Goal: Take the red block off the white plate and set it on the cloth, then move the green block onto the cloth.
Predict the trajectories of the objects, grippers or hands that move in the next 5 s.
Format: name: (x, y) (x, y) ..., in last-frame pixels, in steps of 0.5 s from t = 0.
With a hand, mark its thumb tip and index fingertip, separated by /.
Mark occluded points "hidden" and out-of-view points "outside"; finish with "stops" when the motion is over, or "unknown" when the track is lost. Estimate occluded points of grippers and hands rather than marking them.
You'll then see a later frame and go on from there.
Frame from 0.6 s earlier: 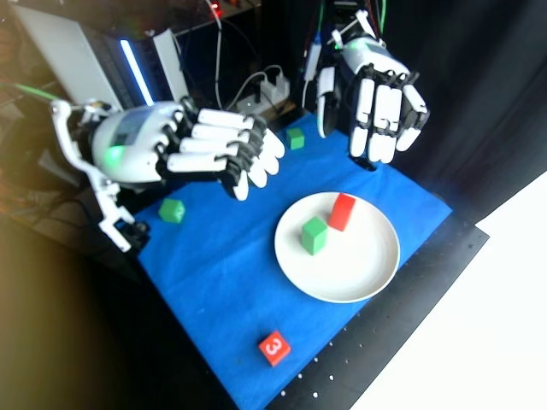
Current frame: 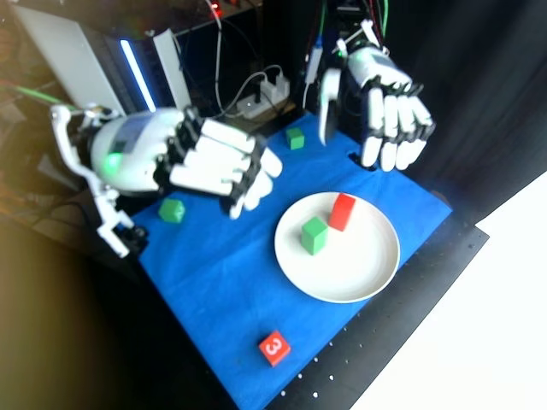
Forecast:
red rectangular block: (342, 212) (342, 212) (342, 212) (342, 212) (342, 209) (342, 189) (329, 161) (308, 147) (292, 155) (295, 164) (298, 174)
left robot hand: (227, 164)/(279, 172) (227, 165)/(278, 172) (227, 165)/(277, 172) (227, 166)/(276, 173) (226, 166)/(274, 174) (225, 168)/(272, 178) (223, 171)/(271, 182) (220, 173)/(270, 185) (220, 174)/(268, 187) (222, 181)/(271, 195) (224, 187)/(274, 202)
right robot hand: (324, 143)/(367, 165) (322, 163)/(361, 192) (320, 184)/(355, 219) (326, 199)/(350, 227) (337, 199)/(349, 212) (336, 177)/(344, 187) (321, 146)/(325, 153) (299, 132)/(303, 139) (290, 138)/(298, 148) (306, 135)/(334, 140) (322, 132)/(369, 132)

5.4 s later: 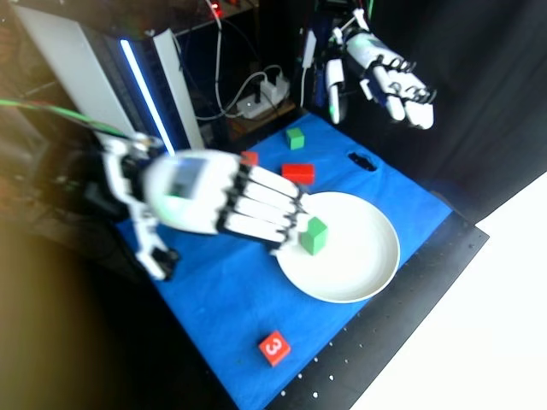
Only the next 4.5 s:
left robot hand: (267, 205)/(311, 210) (295, 219)/(330, 220) (307, 225)/(342, 229) (310, 229)/(340, 234) (307, 224)/(331, 228) (306, 212)/(331, 215) (279, 186)/(304, 187) (246, 172)/(271, 173) (231, 173)/(255, 175) (228, 180)/(251, 183)

